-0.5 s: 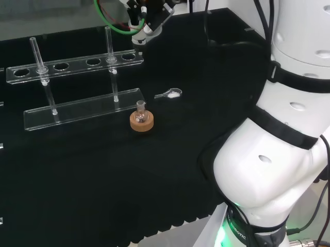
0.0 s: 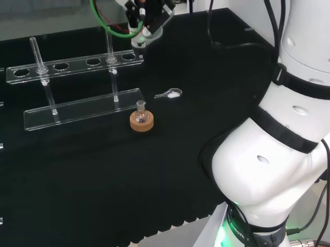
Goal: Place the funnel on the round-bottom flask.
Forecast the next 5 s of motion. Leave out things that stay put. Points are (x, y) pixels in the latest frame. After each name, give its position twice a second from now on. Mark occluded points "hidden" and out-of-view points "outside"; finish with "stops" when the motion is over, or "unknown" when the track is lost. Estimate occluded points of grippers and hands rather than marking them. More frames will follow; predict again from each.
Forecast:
translucent plastic funnel: (148, 39) (139, 46) (131, 53) (131, 63) (136, 75) (141, 86) (139, 84) (139, 80) (140, 82) (141, 84) (143, 85)
robot's hand: (148, 36) (145, 55) (129, 40) (134, 58) (145, 76) (141, 86) (138, 83) (139, 80) (141, 81) (139, 82) (141, 84)

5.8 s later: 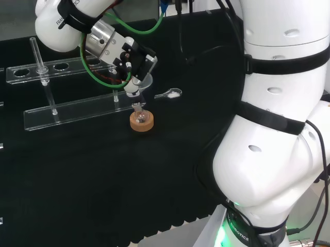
translucent plastic funnel: (140, 87) (143, 88) (143, 90) (144, 93) (144, 94) (144, 95) (143, 95) (141, 95) stops
robot's hand: (141, 86) (143, 87) (145, 90) (146, 92) (146, 94) (146, 97) (148, 92) (146, 94) (143, 94) (141, 90) (129, 79)

